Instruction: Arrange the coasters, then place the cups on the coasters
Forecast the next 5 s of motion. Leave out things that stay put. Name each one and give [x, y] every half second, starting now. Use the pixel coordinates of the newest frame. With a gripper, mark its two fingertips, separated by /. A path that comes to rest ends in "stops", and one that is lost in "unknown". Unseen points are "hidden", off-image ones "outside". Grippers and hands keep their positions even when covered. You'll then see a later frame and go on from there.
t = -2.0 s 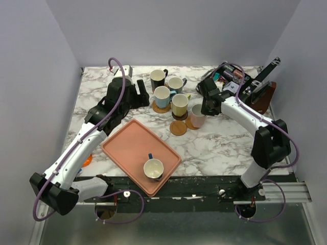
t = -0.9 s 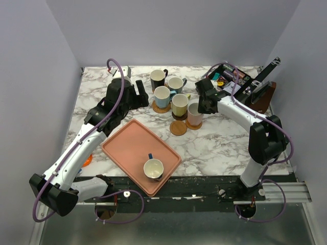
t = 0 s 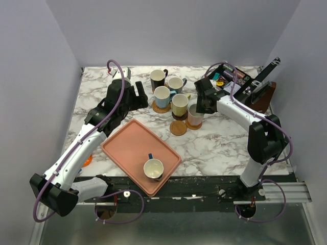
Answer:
blue mug with dark blue handle: [154, 168] [154, 168] [154, 168] [154, 168] [154, 168] [160, 143] [166, 138] [170, 130] [172, 130] [174, 130] [179, 130]
robot's left gripper: [130, 99]/[147, 97] [131, 103]/[147, 101] [134, 127]/[149, 127] [141, 158]/[154, 157] [146, 168]/[148, 168] [152, 142]/[152, 142] [162, 133]/[162, 133] [166, 124]/[166, 124] [168, 125]/[168, 125] [169, 124]/[169, 124] [165, 120]/[173, 122]
robot's right gripper: [200, 111]/[206, 112] [194, 109]/[209, 110] [194, 102]/[209, 104] [192, 99]/[207, 100] [194, 102]/[209, 102] [197, 88]/[213, 88] [182, 105]/[193, 99] [174, 125]/[183, 117] [174, 119]/[178, 117] [178, 119]/[178, 119] [186, 120]/[186, 120]

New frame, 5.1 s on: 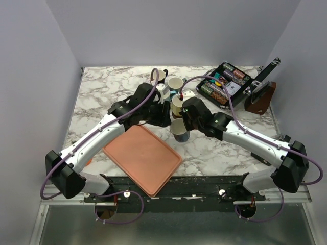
blue mug with dark blue handle: [180, 130] [177, 126] [176, 125] [173, 125] [173, 122] [174, 120] [176, 120] stops
robot's left gripper: [162, 120]/[171, 122] [139, 108]/[151, 108] [136, 107]/[149, 107] [137, 106]/[150, 107] [138, 106]/[151, 107] [139, 105]/[152, 105] [140, 104]/[153, 104] stops
robot's right gripper: [186, 120]/[186, 120] [184, 117]/[184, 117] [184, 116]/[184, 116] [180, 119]/[180, 119] [180, 113]/[180, 113] [182, 112]/[182, 112] [183, 113]/[183, 113] [183, 112]/[183, 112] [183, 112]/[183, 112] [181, 111]/[186, 111] [177, 108]/[192, 105]

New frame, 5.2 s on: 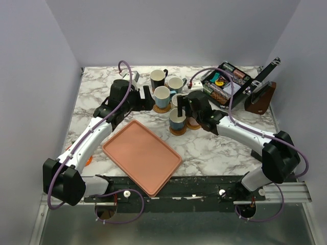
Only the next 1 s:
robot's left gripper: [138, 101]/[154, 101] [111, 101]/[126, 95] [88, 88]/[106, 80]
robot's right gripper: [180, 106]/[195, 104] [219, 89]/[235, 94] [234, 87]/[251, 92]

